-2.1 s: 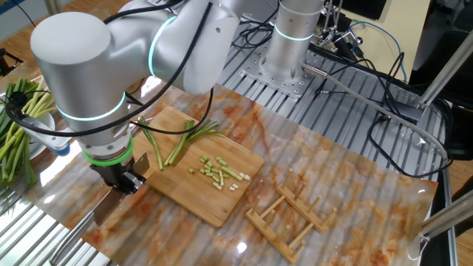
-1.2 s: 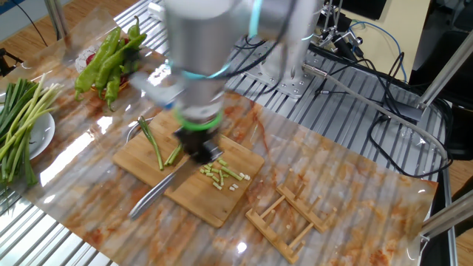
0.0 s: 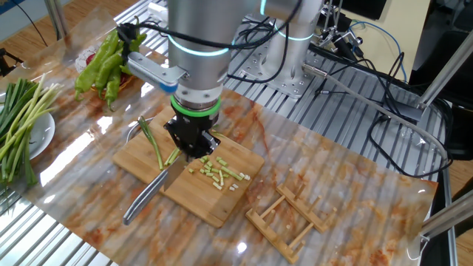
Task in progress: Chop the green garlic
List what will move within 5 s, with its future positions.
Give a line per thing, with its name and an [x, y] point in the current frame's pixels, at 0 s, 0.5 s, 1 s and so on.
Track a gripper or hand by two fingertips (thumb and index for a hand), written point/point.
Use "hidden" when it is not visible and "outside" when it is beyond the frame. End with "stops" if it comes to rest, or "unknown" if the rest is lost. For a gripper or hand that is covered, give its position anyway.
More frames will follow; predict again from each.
steel cleaver: [171, 172] [173, 177] [175, 182] [178, 177] [175, 177] [173, 176] [172, 175] [170, 174] [167, 173] [163, 173] [157, 175]
slender green garlic stalk: [152, 141] [152, 141] [152, 141] [152, 142] [157, 146] [162, 150] [169, 156] [171, 158] stops
leafy green garlic stalks: [187, 138] [187, 138] [187, 138] [183, 140] [173, 143] [162, 152] [166, 159] [169, 162] stops
human hand: outside [100, 222]/[123, 206] [137, 184]/[159, 166] [148, 163]/[169, 152] [159, 157]/[170, 149] [164, 157]/[177, 151] [171, 166]/[189, 157] [179, 183]/[197, 168] [179, 205]/[197, 186] [174, 228]/[194, 207] [181, 199]/[200, 175]
gripper: [189, 160]/[189, 160] [187, 163]/[187, 162] [188, 164]/[188, 164] [189, 166]/[188, 166] [187, 170]/[187, 170] [186, 169]/[185, 169] [185, 168]/[185, 167] [181, 168]/[181, 168] [180, 167]/[180, 166] [178, 167]/[177, 166] [175, 165]/[174, 165]

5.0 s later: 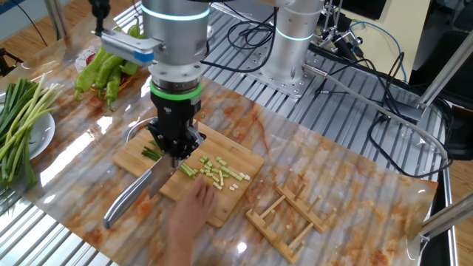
steel cleaver: [157, 175] [157, 172] [152, 169] [151, 168] [150, 174] [156, 178] [165, 181] [170, 180] [171, 178] [173, 176] [174, 174]
gripper: [175, 166]/[175, 166] [171, 164]/[171, 164] [166, 162]/[165, 162] [166, 161]/[166, 161] [168, 163]/[168, 163] [173, 169]/[173, 169] [179, 169]/[179, 168] [183, 170]/[183, 170] [183, 169]/[183, 169] [185, 167]/[184, 167] [186, 165]/[185, 165]

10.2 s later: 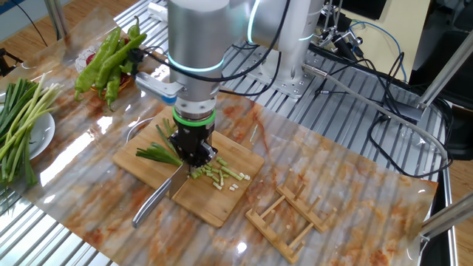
gripper: [192, 170]/[192, 170] [191, 172]/[191, 172] [190, 172]/[190, 172] [190, 173]/[189, 173] [189, 172]/[189, 172] [188, 169]/[187, 169] [184, 166]/[184, 165] [183, 164]/[182, 164] [184, 168]/[184, 168] stops

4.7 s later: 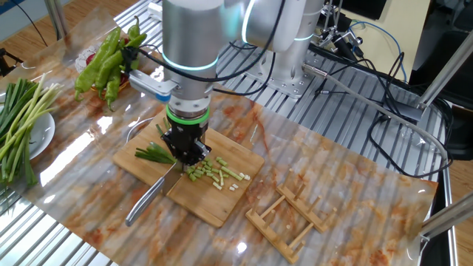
gripper: [185, 169]/[185, 168] [187, 167]/[187, 167] [187, 168]/[187, 168] [186, 166]/[186, 166] [185, 163]/[184, 163] [181, 160]/[180, 160] stops

